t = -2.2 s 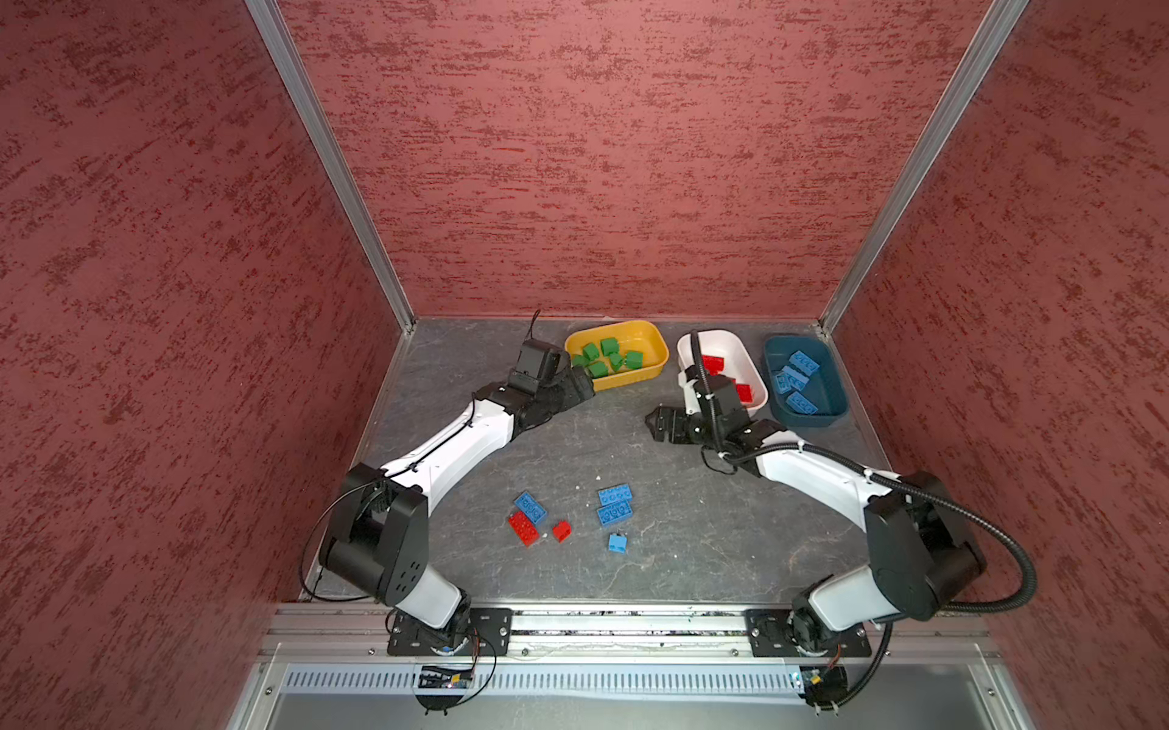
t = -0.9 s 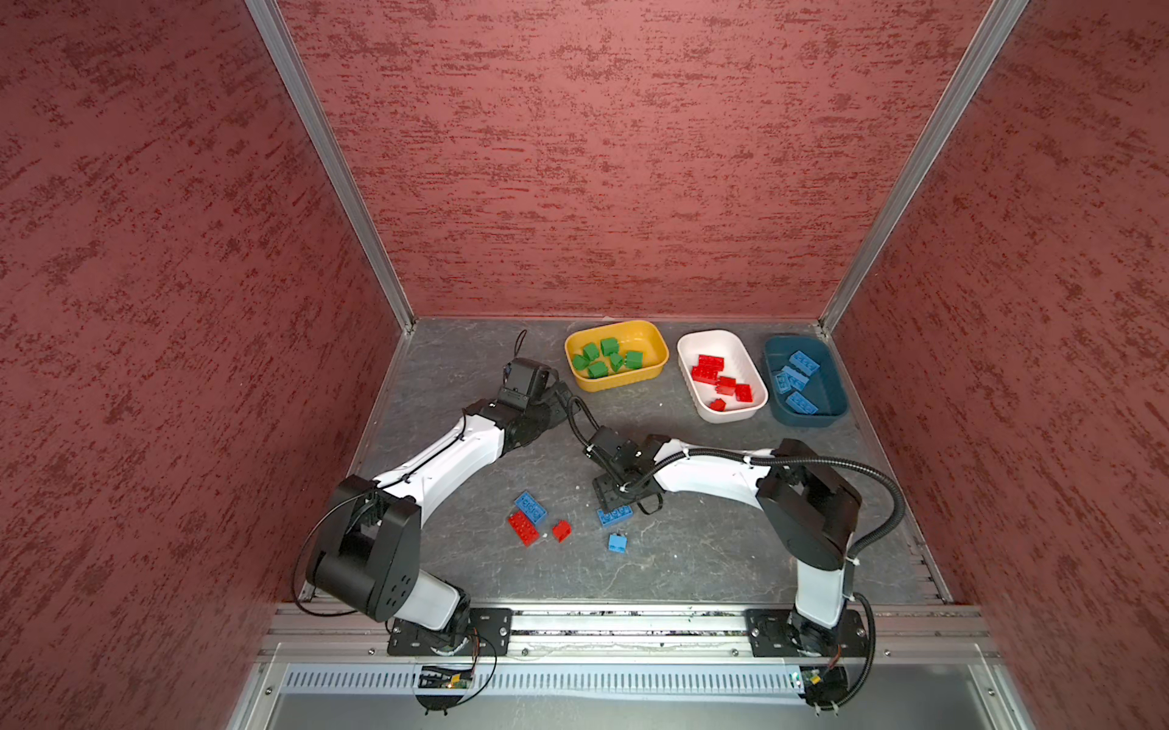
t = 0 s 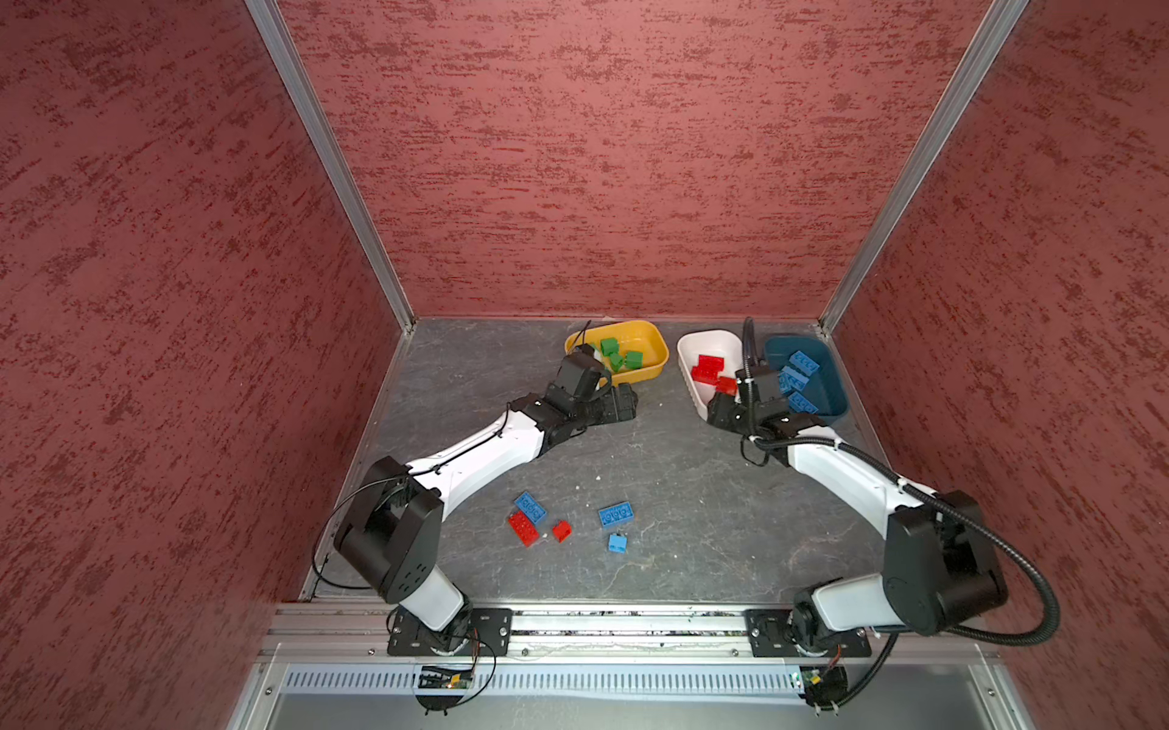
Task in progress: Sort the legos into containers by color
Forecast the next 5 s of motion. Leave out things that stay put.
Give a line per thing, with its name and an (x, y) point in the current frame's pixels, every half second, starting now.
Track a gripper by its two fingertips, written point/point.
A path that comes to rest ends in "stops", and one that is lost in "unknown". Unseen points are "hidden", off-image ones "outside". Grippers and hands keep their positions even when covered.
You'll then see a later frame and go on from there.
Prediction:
long blue lego brick: (616, 513) (616, 513) (616, 513) (616, 513) (616, 513) (616, 513) (616, 513) (616, 513) (619, 507) (650, 464) (728, 395)
robot's left gripper: (595, 405)/(635, 398) (603, 399)/(644, 396) (569, 402)/(613, 398) (549, 397)/(594, 390) (544, 404)/(589, 397) (526, 415)/(570, 401) (498, 431)/(539, 409) (492, 440)/(531, 416) (494, 445)/(531, 419) (509, 437)/(548, 414) (561, 418)/(603, 405)
robot's right gripper: (709, 406)/(736, 413) (778, 367)/(802, 381) (801, 377)/(827, 389) (798, 374)/(835, 391) (758, 378)/(801, 389) (670, 444)/(699, 423) (632, 534)/(636, 498) (613, 530)/(609, 504) (614, 522)/(612, 506) (639, 470)/(644, 457) (705, 397)/(717, 392)

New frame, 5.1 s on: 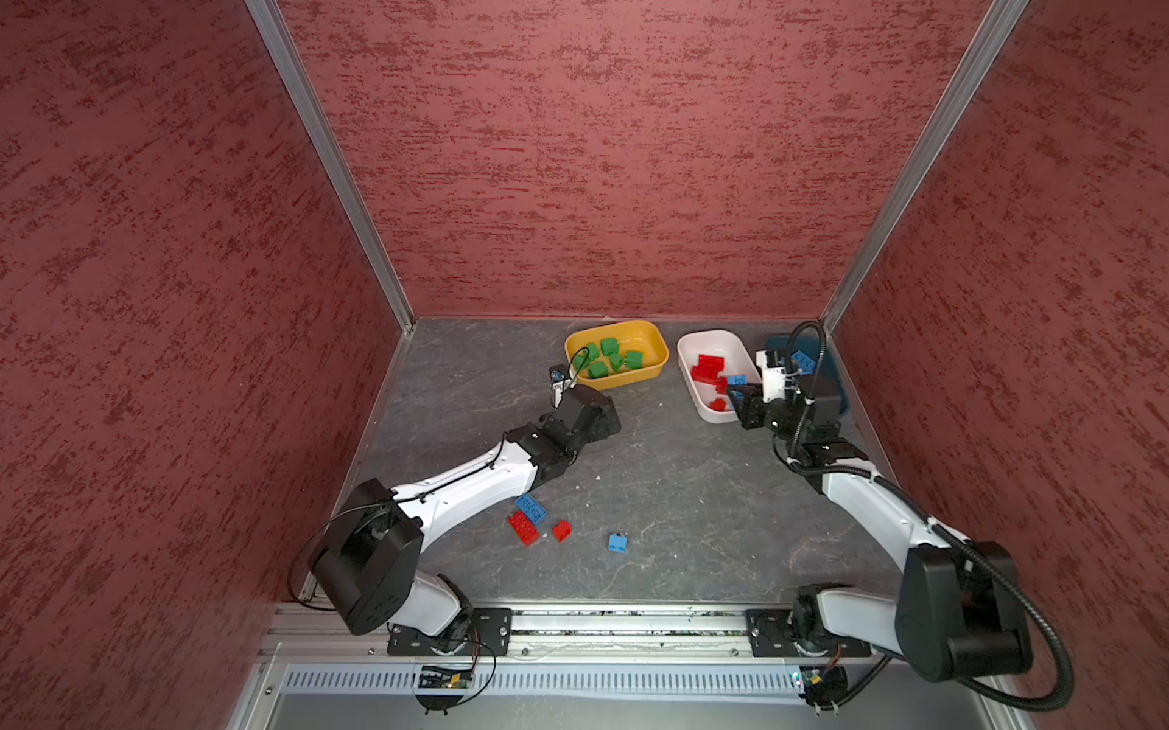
long blue lego brick: (743, 381) (807, 371) (808, 383) (814, 394) (816, 395) (816, 396) (816, 396) (816, 396) (816, 396) (816, 396) hidden
small blue lego brick: (617, 542) (617, 542) (617, 542) (617, 542) (617, 542) (617, 542) (617, 542) (617, 542) (613, 541) (656, 460) hidden
robot's left gripper: (568, 417)/(611, 405) (566, 414)/(610, 403) (555, 417)/(598, 405) (557, 418)/(600, 406) (559, 436)/(602, 428) (522, 452)/(564, 433) (500, 471)/(539, 446) (499, 472)/(538, 446) (501, 473)/(539, 447) (522, 465)/(562, 445) (532, 458)/(574, 441)
robot's right gripper: (727, 388)/(739, 386) (805, 366)/(817, 371) (801, 360)/(822, 372) (795, 354)/(833, 374) (713, 388)/(750, 393) (632, 461)/(661, 436) (615, 545)/(625, 509) (619, 563)/(620, 540) (613, 553)/(614, 541) (644, 469)/(650, 462) (747, 401)/(756, 402)

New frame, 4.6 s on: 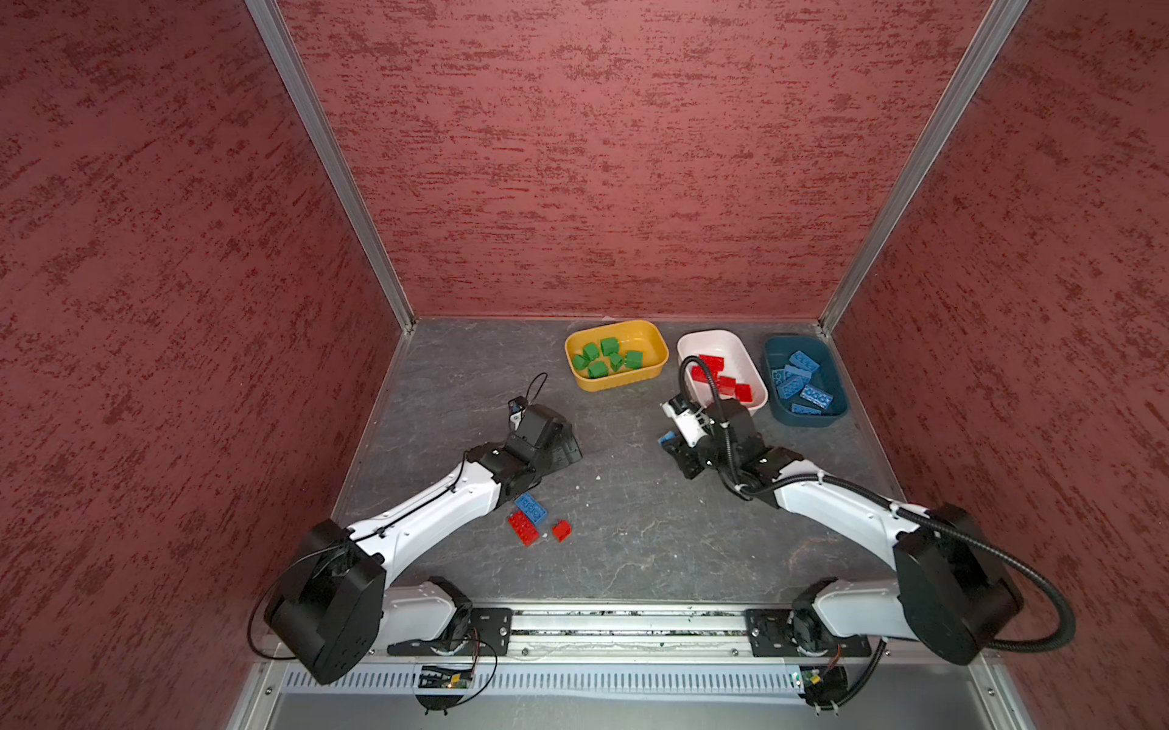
small blue lego brick: (667, 440) hidden hidden hidden (809, 401) hidden hidden (811, 403) (811, 403) (811, 403) hidden
long blue lego brick: (530, 507) (530, 507) (530, 507) (531, 508) (540, 508) (570, 473) (609, 424) (626, 414) (631, 415) (678, 395) (746, 375)
robot's left gripper: (531, 460)/(572, 443) (524, 463)/(566, 445) (505, 483)/(546, 461) (511, 508)/(540, 490) (531, 502)/(544, 495) (551, 477)/(565, 471) (606, 411)/(618, 405) (621, 399)/(633, 393) (622, 398)/(633, 392) (599, 397)/(638, 384) (557, 432)/(599, 424)
robot's right gripper: (663, 446)/(670, 440) (761, 396)/(769, 398) (803, 371)/(812, 374) (791, 360)/(831, 378) (801, 351)/(841, 372) (766, 354)/(797, 373) (678, 379)/(704, 386) (628, 415)/(643, 412) (623, 403)/(629, 402) (656, 399)/(662, 398) (766, 376)/(774, 379)

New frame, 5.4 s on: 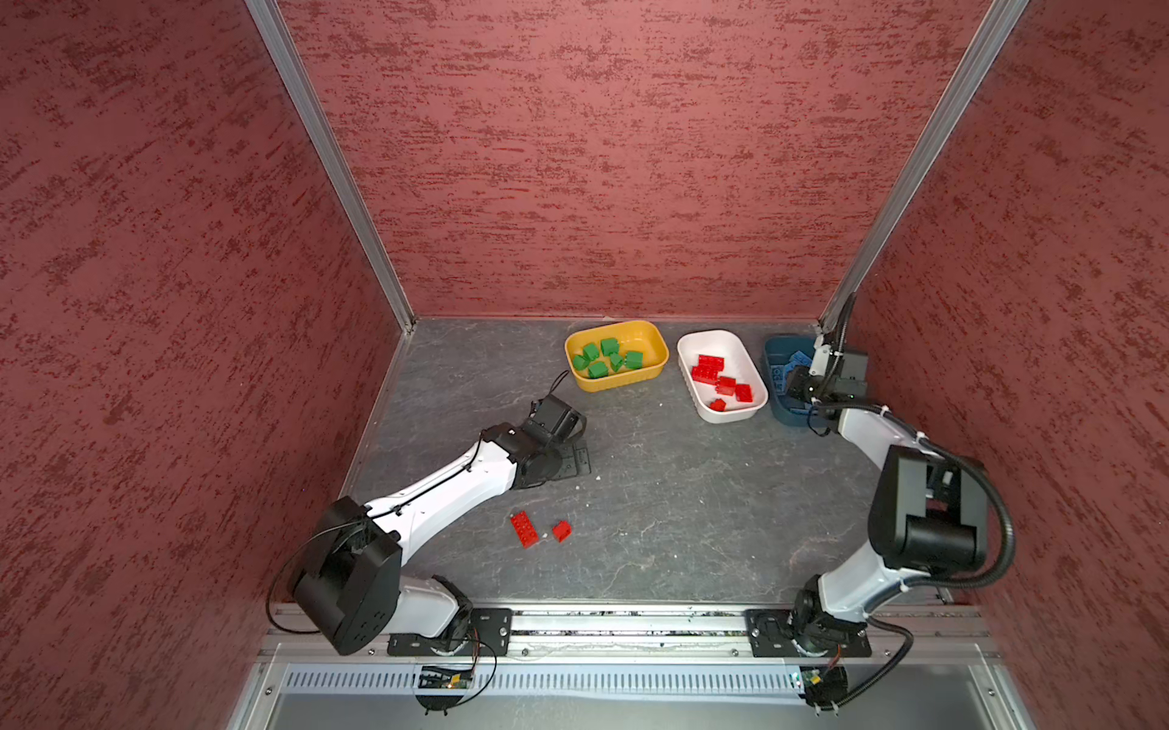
small red lego brick: (561, 529) (561, 529) (561, 529) hidden hidden hidden hidden (729, 403) hidden (729, 403) (729, 403)
robot's left gripper: (538, 470)/(583, 461) (541, 503)/(587, 495) (547, 523)/(586, 520) (552, 536)/(577, 540) (569, 532)/(581, 534) (664, 448)/(675, 450) (715, 391)/(741, 392) (663, 406)/(704, 405) (571, 476)/(617, 472) (503, 531)/(549, 517) (521, 544)/(543, 534)
robot's right gripper: (790, 374)/(799, 378) (786, 354)/(806, 360) (785, 350)/(823, 365) (779, 350)/(815, 367) (773, 351)/(808, 367) (771, 370)/(805, 390) (770, 375)/(802, 395) (766, 376)/(796, 397) (706, 389)/(737, 402) (699, 372)/(732, 385) (699, 373)/(732, 385)

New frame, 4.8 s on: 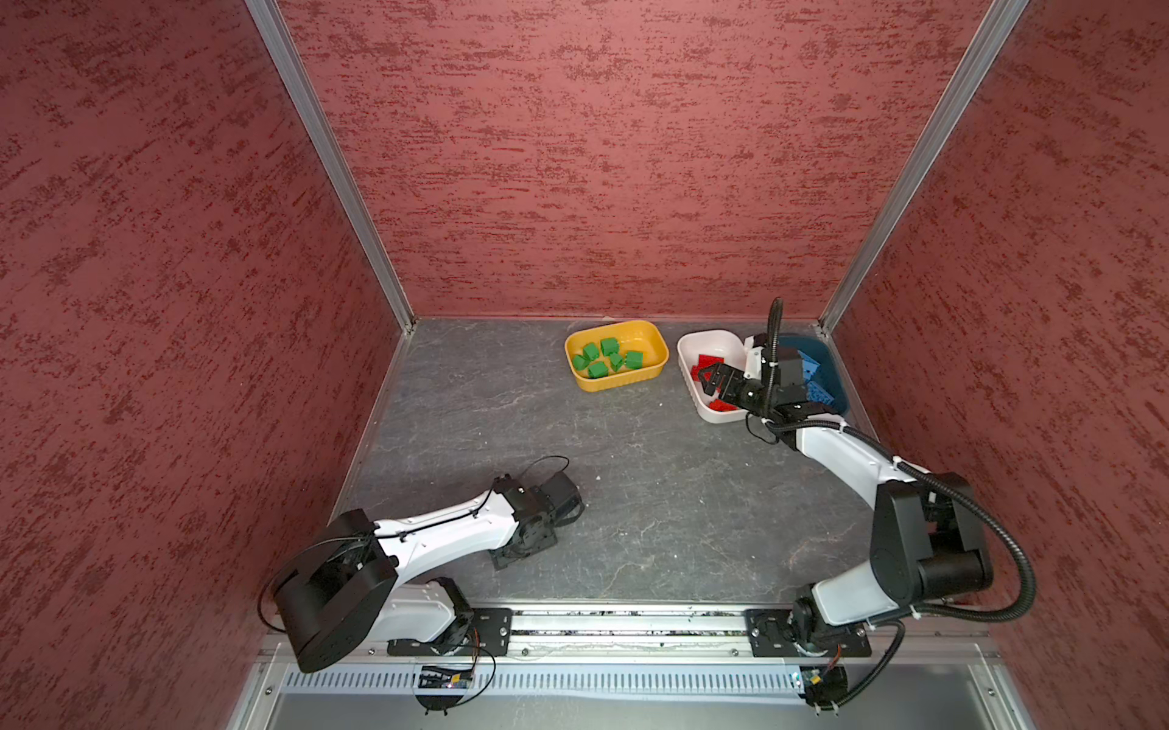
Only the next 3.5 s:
long red lego brick: hidden hidden (635, 447) (671, 406) (692, 390) (729, 365) stops
robot's left gripper: (504, 554)/(538, 539) (538, 533)/(553, 528) (629, 455)/(642, 460) (668, 411)/(679, 420) (639, 393)/(675, 416) (463, 411)/(510, 406) (448, 421)/(492, 414) (454, 411)/(497, 407)
robot's right gripper: (699, 372)/(732, 385) (699, 372)/(732, 385) (696, 372)/(725, 384) (671, 401)/(684, 406) (697, 373)/(703, 375) (751, 357)/(790, 370) (774, 414)/(817, 426) (762, 408)/(805, 415)

